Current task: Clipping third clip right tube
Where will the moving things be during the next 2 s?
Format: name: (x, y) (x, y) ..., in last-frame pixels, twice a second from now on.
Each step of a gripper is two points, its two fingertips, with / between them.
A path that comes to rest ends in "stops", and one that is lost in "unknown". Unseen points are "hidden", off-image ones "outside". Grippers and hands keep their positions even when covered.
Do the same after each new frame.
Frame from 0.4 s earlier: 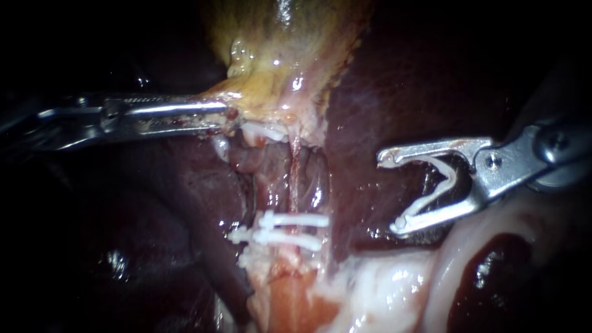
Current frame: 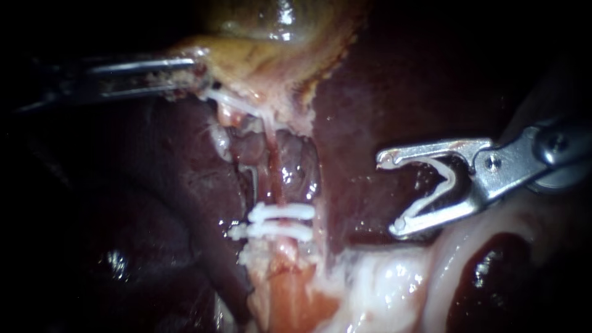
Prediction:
white surgical clip: (422, 188) (363, 158) (291, 149) (246, 144) (243, 144)
yellowish gallbladder: (274, 45) (258, 39) (262, 40) stops
left gripper: (206, 65) (179, 47) (185, 52) (189, 55) (190, 56)
right gripper: (378, 160)/(391, 228) (324, 130)/(323, 194) (258, 124)/(247, 182) (214, 122)/(198, 171) (207, 126)/(193, 167)

